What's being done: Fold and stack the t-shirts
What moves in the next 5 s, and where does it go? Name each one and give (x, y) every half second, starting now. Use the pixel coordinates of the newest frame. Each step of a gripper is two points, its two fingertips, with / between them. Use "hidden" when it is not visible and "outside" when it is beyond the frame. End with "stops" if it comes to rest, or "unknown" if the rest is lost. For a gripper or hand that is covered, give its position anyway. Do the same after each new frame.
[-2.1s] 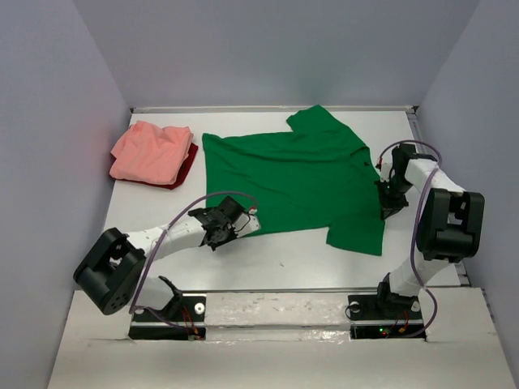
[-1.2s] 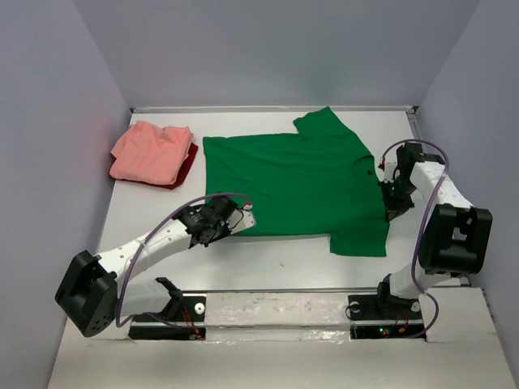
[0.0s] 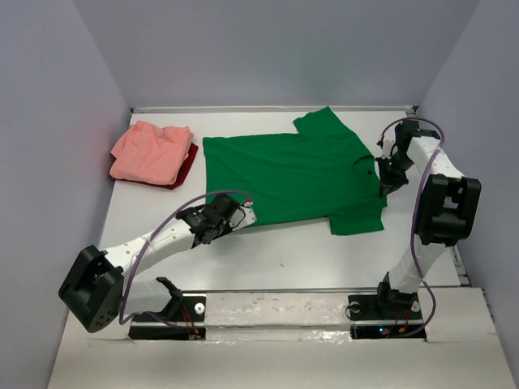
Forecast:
robot's left gripper: (208, 226)/(208, 226) (208, 219)/(208, 219) (208, 216)/(208, 216) (207, 214)/(207, 214) (206, 210)/(206, 210) (207, 209)/(207, 209) (207, 202)/(207, 202) (201, 200)/(201, 201) (193, 183)/(203, 200) (181, 155)/(200, 168) (155, 177)/(177, 186)
robot's right gripper: (381, 196)/(381, 196) (380, 193)/(380, 193) (378, 191)/(378, 191) (376, 189)/(376, 189) (374, 189)/(374, 189) (373, 187)/(373, 187) (372, 187)/(372, 187) (369, 187)/(372, 187) (369, 178)/(375, 178) (362, 174)/(370, 170) (361, 218)/(367, 210)

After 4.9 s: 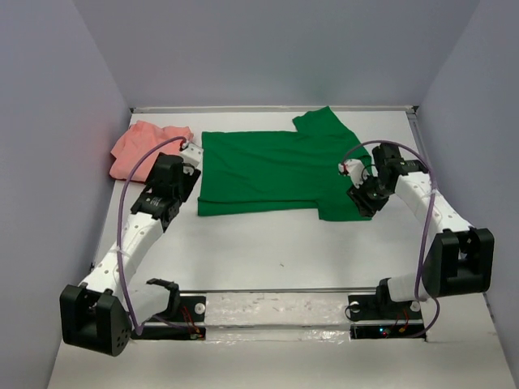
robot's left gripper: (157, 175)/(178, 184) (151, 179)/(174, 188) (156, 183)/(178, 192) (161, 185)/(182, 194) (163, 185)/(184, 194) (163, 185)/(184, 195) (164, 185)/(185, 195) (166, 185)/(187, 195) (168, 186)/(188, 196) (169, 186)/(189, 196) (171, 188)/(191, 198)
robot's right gripper: (360, 215)/(366, 208) (356, 224)/(361, 215) (344, 219)/(349, 210) (348, 211)/(348, 211) (349, 183)/(349, 183) (345, 183)/(345, 183) (341, 175)/(341, 175) (339, 171)/(339, 171) (338, 165)/(338, 165) (335, 160)/(337, 157) (328, 153)/(337, 142)

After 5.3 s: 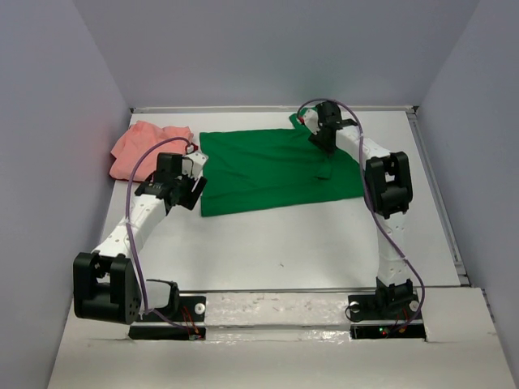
robot's right gripper: (333, 149)/(342, 137) (338, 140)/(347, 130) (344, 162)/(344, 162) (335, 176)/(335, 176) (328, 168)/(328, 168) (315, 157)/(315, 157) (328, 160)/(328, 160) (336, 168)/(336, 168) (331, 175)/(331, 175) (324, 164)/(324, 164) (315, 166)/(315, 166)

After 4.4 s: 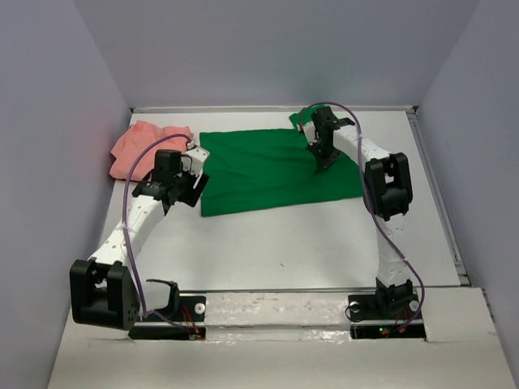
robot's left gripper: (176, 184)/(196, 195) (175, 184)/(195, 195) (175, 184)/(195, 195) (174, 183)/(195, 194) (181, 146)/(204, 159) (207, 137)/(221, 140) (200, 135)/(214, 134) (199, 138)/(212, 136) (204, 136)/(204, 136) (207, 136)/(207, 136) (209, 137)/(209, 137)
robot's right gripper: (326, 169)/(326, 169) (316, 165)/(316, 165) (312, 166)/(312, 166) (319, 160)/(321, 158) (346, 120)/(362, 112) (344, 126)/(357, 120) (353, 119)/(365, 113) (353, 122)/(364, 117) (353, 125)/(363, 120) (346, 124)/(358, 119) (334, 130)/(346, 125)

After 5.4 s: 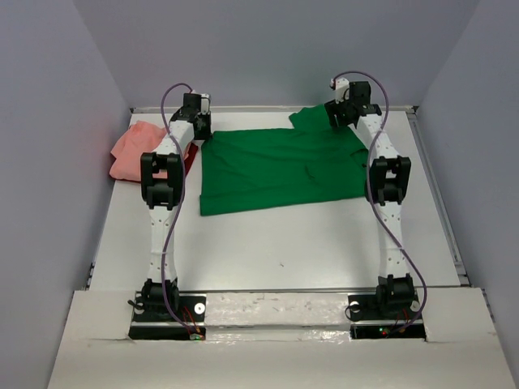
robot's left gripper: (209, 139)/(209, 139) (207, 142)/(207, 142) (207, 144)/(207, 144) (209, 145)/(209, 145) (210, 145)/(210, 145) (211, 128)/(211, 128) (212, 132)/(212, 132) (205, 133)/(205, 133) (205, 135)/(205, 135) (206, 140)/(206, 140) (208, 140)/(208, 140)
robot's right gripper: (331, 124)/(345, 117) (337, 124)/(348, 120) (339, 123)/(344, 121) (340, 122)/(340, 122) (340, 122)/(340, 122) (340, 120)/(340, 120) (343, 114)/(343, 114) (346, 118)/(346, 118) (351, 112)/(351, 112) (352, 123)/(352, 123) (353, 125)/(353, 125)

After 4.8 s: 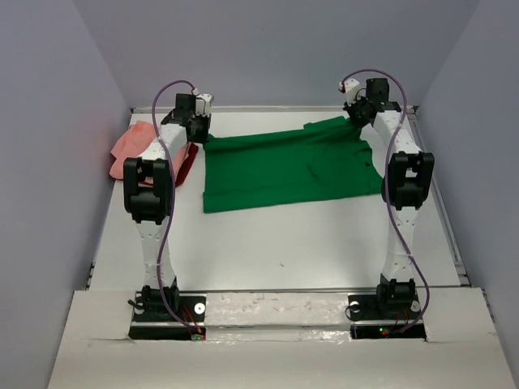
green t-shirt: (294, 166) (295, 168) (296, 170) (296, 172) (296, 172) (296, 173) (297, 173) (296, 176) stops
robot's left gripper: (207, 140)/(207, 140) (208, 140)/(208, 140) (210, 148)/(210, 148) (209, 152)/(209, 152) (211, 156)/(211, 156) (212, 156)/(212, 156) (214, 162)/(214, 162) (206, 165)/(213, 169) (196, 145)/(211, 154) (162, 131)/(180, 135) (162, 142)/(180, 146)
robot's right gripper: (352, 122)/(352, 122) (353, 129)/(353, 129) (354, 136)/(354, 136) (355, 143)/(355, 143) (356, 148)/(356, 148) (356, 148)/(356, 148) (355, 156)/(355, 156) (352, 164)/(353, 163) (350, 152)/(367, 138) (341, 117)/(352, 111) (328, 139)/(337, 135)

